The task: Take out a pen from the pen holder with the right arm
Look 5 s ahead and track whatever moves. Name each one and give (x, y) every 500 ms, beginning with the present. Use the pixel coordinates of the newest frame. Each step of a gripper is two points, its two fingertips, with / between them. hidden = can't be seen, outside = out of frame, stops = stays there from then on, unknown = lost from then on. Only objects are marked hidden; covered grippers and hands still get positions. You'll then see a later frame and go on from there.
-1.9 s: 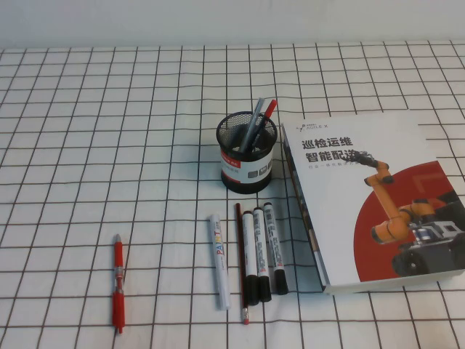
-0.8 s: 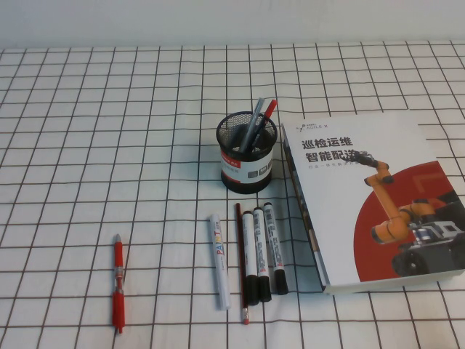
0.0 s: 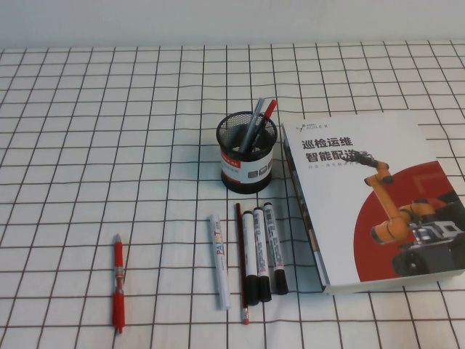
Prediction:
red and black marker: (257, 135) (257, 135) (257, 135) (257, 135) (257, 135) (257, 135) (257, 135) (258, 135) (258, 126) (258, 118) (257, 122)
translucent gray pen: (248, 133) (248, 133) (248, 133) (248, 133) (248, 133) (248, 133) (248, 133) (246, 132) (253, 132) (260, 132) (265, 132)
black robot gripper: outside outside outside (348, 169)/(354, 142) (259, 145)/(273, 112) (255, 136)/(270, 99) (251, 119)/(269, 90) (255, 128)/(272, 100) (251, 116)/(270, 89) (247, 104)/(267, 77) (242, 103)/(263, 79)

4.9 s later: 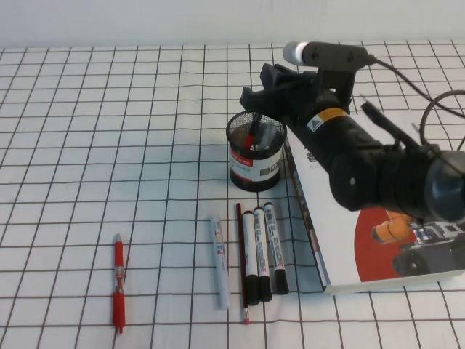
red and black marker: (259, 111) (250, 166) (242, 220) (234, 264) stops
black robot gripper: (244, 95)/(265, 68) (235, 137)/(255, 119) (226, 180)/(244, 170) (219, 214)/(235, 211) (216, 216)/(233, 213) (213, 217)/(236, 216) (215, 185)/(241, 192) (316, 245)/(341, 276) outside outside outside

